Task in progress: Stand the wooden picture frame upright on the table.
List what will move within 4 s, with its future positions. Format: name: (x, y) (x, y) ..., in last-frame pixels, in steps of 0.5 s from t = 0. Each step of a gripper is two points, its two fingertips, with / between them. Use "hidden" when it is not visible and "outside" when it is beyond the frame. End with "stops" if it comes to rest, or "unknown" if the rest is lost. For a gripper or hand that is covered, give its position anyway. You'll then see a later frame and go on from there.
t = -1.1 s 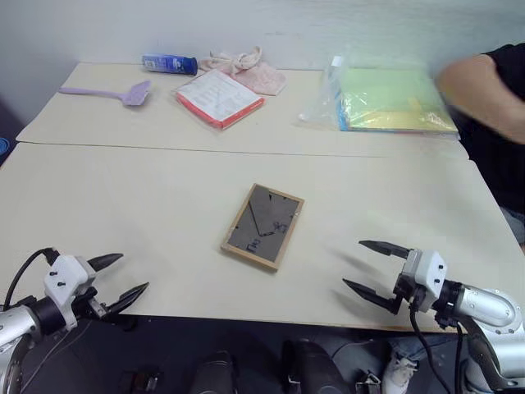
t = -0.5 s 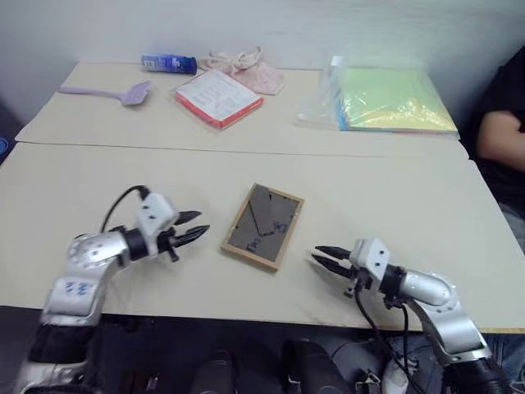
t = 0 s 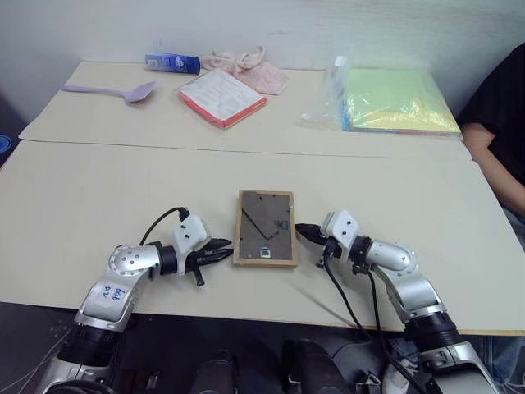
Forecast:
wooden picture frame: (265, 228) (265, 228) (264, 227) (261, 218) (262, 211) (261, 213) (256, 219) (265, 216) (269, 207)
left gripper: (231, 242)/(234, 250) (218, 243)/(227, 249) (250, 246)/(255, 244) (256, 241)/(261, 238) (256, 241)/(261, 238) (252, 240)/(256, 236) (244, 238)/(248, 235) (242, 232)/(247, 228) (195, 213)/(202, 208)
right gripper: (295, 225)/(295, 228) (304, 235)/(304, 237) (293, 242)/(293, 244) (292, 230)/(290, 235) (278, 201)/(270, 222) (282, 196)/(274, 231) (310, 196)/(306, 243) (279, 200)/(278, 227) (285, 198)/(283, 218)

